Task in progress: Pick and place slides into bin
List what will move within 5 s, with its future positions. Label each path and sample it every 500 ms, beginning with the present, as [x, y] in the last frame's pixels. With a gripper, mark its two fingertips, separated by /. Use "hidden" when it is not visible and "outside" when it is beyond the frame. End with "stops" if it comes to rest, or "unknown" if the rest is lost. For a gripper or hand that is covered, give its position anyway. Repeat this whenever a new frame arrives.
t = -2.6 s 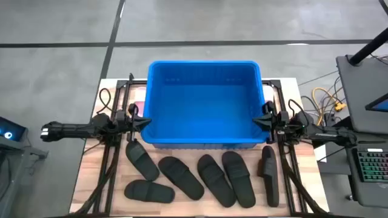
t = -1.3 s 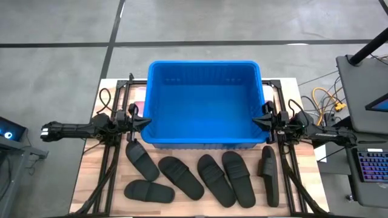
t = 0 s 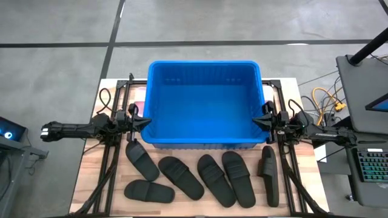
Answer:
robot's left gripper: [154, 122]/[154, 122] [154, 122]/[154, 122] [152, 121]/[152, 121] [131, 101]/[131, 101] [134, 100]/[134, 100] [133, 95]/[131, 100] [134, 89]/[135, 95] [138, 77]/[141, 85] [147, 79]/[151, 87] [150, 79]/[154, 88] [151, 80]/[155, 88]
robot's right gripper: [252, 119]/[252, 119] [254, 118]/[254, 118] [269, 112]/[269, 112] [274, 98]/[274, 98] [270, 87]/[271, 83] [281, 76]/[286, 76] [279, 78]/[283, 79] [278, 86]/[282, 90] [273, 87]/[276, 91] [269, 85]/[272, 90] [271, 74]/[273, 79]

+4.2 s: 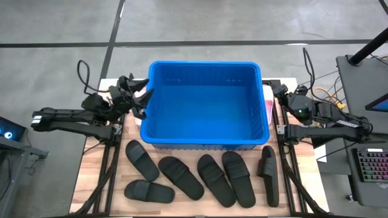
pink slide sandal: [266, 105] [266, 105] [266, 105] [266, 105] [266, 105] [266, 105] [266, 105] [266, 105] [266, 104] [268, 97] [271, 85]
robot's left gripper: [149, 79]/[153, 87] [151, 79]/[155, 88] [151, 80]/[155, 88] [151, 80]/[155, 88] [153, 81]/[157, 89] [157, 82]/[161, 90] stops
robot's right gripper: [272, 85]/[275, 89] [271, 83]/[273, 88] [269, 74]/[271, 79] [264, 81]/[266, 87] [266, 91]/[270, 97] [271, 98]/[275, 104] [268, 96]/[271, 103] [266, 93]/[267, 99] [268, 93]/[268, 98] [268, 93]/[268, 94] [271, 77]/[272, 77]

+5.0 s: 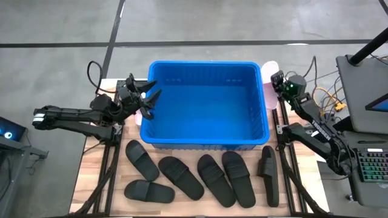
pink slide sandal: [271, 85] [277, 71] [273, 64] [264, 66] [255, 69] [245, 72] [234, 76] [224, 80] [224, 82] [227, 83] [226, 87]
robot's left gripper: [157, 81]/[161, 89] [157, 81]/[161, 89] [158, 82]/[162, 90] [158, 82]/[162, 90] [163, 84]/[167, 92] [168, 84]/[170, 90] [175, 84]/[177, 91] [189, 82]/[192, 88] [196, 83]/[199, 89] stops
robot's right gripper: [271, 77]/[272, 77] [278, 64]/[278, 64] [275, 58]/[275, 58] [271, 59]/[271, 59] [262, 67]/[262, 67] [242, 75]/[242, 75] [227, 77]/[227, 77] [222, 81]/[222, 81] [223, 83]/[223, 83] [222, 87]/[222, 86] [222, 90]/[222, 90]

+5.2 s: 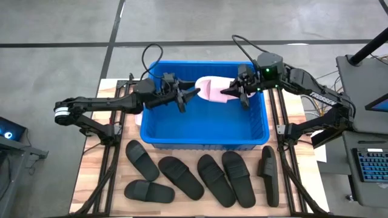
pink slide sandal: [226, 88] [227, 89] [227, 87] [222, 90] [217, 94] [215, 96] [215, 97] [215, 99] [215, 100] [219, 96] [225, 90]
robot's left gripper: [197, 82]/[200, 88] [199, 86]/[199, 87] [198, 87]/[198, 87] [192, 92]/[193, 93] [190, 89]/[190, 89] [189, 85]/[189, 85] [189, 85]/[189, 85] [190, 88]/[190, 87] [190, 88]/[190, 88] [189, 80]/[189, 83] [185, 66]/[186, 72]
robot's right gripper: [222, 91]/[222, 91] [221, 91]/[221, 91] [224, 85]/[224, 79] [232, 82]/[232, 71] [229, 92]/[228, 81] [222, 96]/[220, 88] [216, 93]/[214, 86] [210, 99]/[207, 93] [209, 94]/[209, 93] [215, 87]/[215, 87] [227, 77]/[227, 77]

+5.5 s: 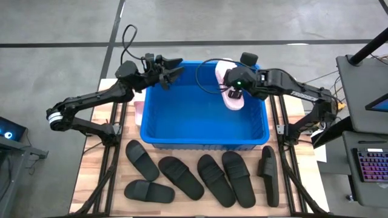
pink slide sandal: [230, 84] [234, 93] [237, 100] [237, 102] stops
robot's right gripper: [234, 69]/[234, 69] [237, 81]/[237, 81] [238, 88]/[238, 88] [239, 87]/[239, 87] [240, 94]/[240, 94] [241, 94]/[241, 94] [241, 92]/[241, 92] [242, 93]/[242, 91] [242, 95]/[242, 86] [243, 99]/[244, 87] [224, 96]/[229, 87]

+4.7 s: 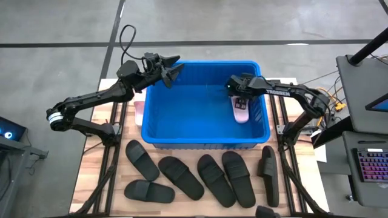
robot's left gripper: [179, 56]/[183, 63] [179, 56]/[183, 63] [183, 58]/[187, 65] [189, 68]/[189, 74] [186, 81]/[184, 88] [165, 80]/[168, 89] [136, 74]/[145, 82] [121, 83]/[133, 85] [128, 85]/[139, 88] [132, 90]/[137, 100] [131, 96]/[134, 105]
robot's right gripper: [240, 96]/[242, 86] [217, 91]/[219, 83] [243, 81]/[240, 72] [246, 84]/[246, 76] [248, 73]/[250, 66] [249, 59]/[252, 53] [238, 61]/[241, 57] [230, 64]/[233, 60] [229, 65]/[232, 61] [229, 66]/[232, 62] [228, 69]/[231, 65]

